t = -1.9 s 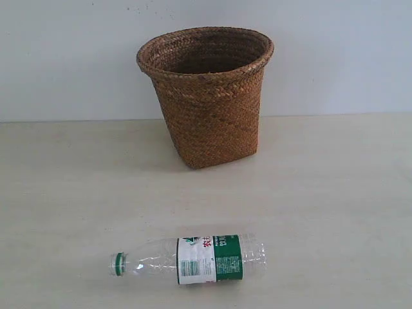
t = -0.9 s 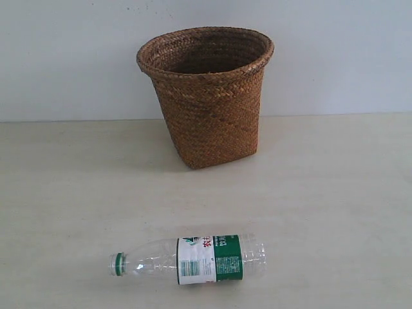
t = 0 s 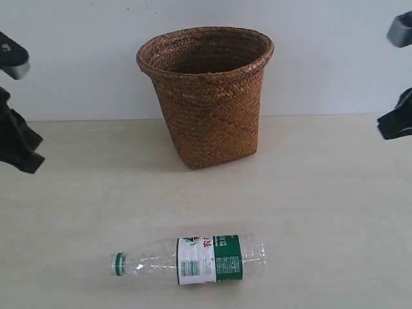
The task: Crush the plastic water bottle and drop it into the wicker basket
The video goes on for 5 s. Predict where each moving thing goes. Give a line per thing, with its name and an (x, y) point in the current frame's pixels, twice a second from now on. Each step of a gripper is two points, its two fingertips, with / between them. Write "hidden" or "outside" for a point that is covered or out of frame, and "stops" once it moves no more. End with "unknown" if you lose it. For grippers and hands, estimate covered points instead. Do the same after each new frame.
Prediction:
clear plastic water bottle with green and white label: (192, 260) (192, 260) (192, 260) (193, 262) (194, 265) (195, 266) (195, 267) (195, 271) (196, 276) (199, 280) (202, 279)
robot's left gripper: (32, 139)/(34, 141) (110, 203)/(102, 234) (131, 242)/(116, 282) (134, 247)/(123, 285) (132, 260)/(125, 283) (132, 261)/(126, 284) (132, 261)/(126, 284) (131, 262)/(125, 285) (131, 265)/(125, 288) (134, 268)/(129, 292) (136, 268)/(130, 291)
robot's right gripper: (385, 133)/(385, 133) (277, 201)/(277, 201) (252, 210)/(252, 210) (249, 210)/(249, 209) (234, 206)/(235, 205) (199, 240)/(199, 240) (186, 254)/(186, 254) (190, 272)/(190, 271) (193, 280)/(194, 280) (205, 290)/(205, 290) (206, 278)/(206, 278)

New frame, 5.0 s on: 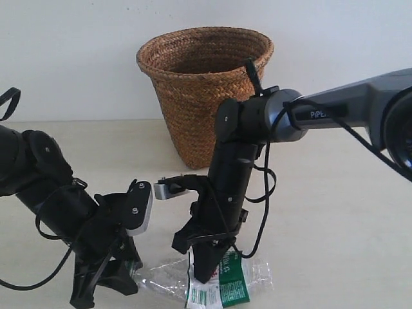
clear plastic water bottle with green and white label: (202, 279) (199, 272) (197, 278) (197, 279) (197, 276) (197, 272) (198, 272) (191, 279) (191, 279) (196, 272) (198, 270)
robot's left gripper: (136, 268)/(130, 291) (133, 268)/(128, 291) (132, 269)/(126, 292) (132, 269)/(126, 292) (132, 269)/(126, 292) (132, 269)/(126, 292) (132, 269)/(126, 292) (128, 272)/(123, 295) (128, 273)/(123, 296) (132, 268)/(127, 290) (132, 268)/(127, 290)
robot's right gripper: (206, 278)/(206, 278) (217, 238)/(217, 238) (230, 273)/(230, 273) (230, 287)/(230, 287) (224, 277)/(224, 277) (180, 237)/(180, 237) (175, 242)/(175, 242) (174, 270)/(174, 270) (174, 277)/(174, 277) (180, 227)/(180, 227) (225, 215)/(225, 215)

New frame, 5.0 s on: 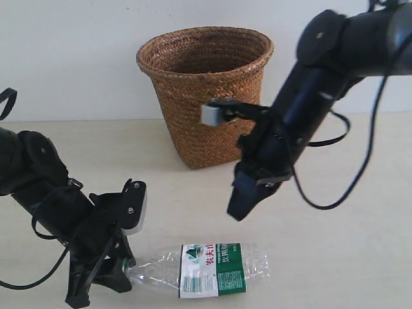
clear plastic water bottle with green and white label: (198, 270) (230, 206) (201, 68) hidden hidden hidden hidden hidden hidden hidden hidden
robot's left gripper: (132, 268)/(127, 290) (152, 200)/(142, 224) (150, 17)/(171, 67) (163, 35)/(165, 38) (93, 89)/(94, 91) (23, 111)/(26, 112) outside outside outside outside outside
robot's right gripper: (225, 215)/(225, 215) (348, 191)/(348, 191) (345, 189)/(345, 189) (344, 181)/(344, 181) (361, 180)/(361, 179) outside outside outside outside outside outside

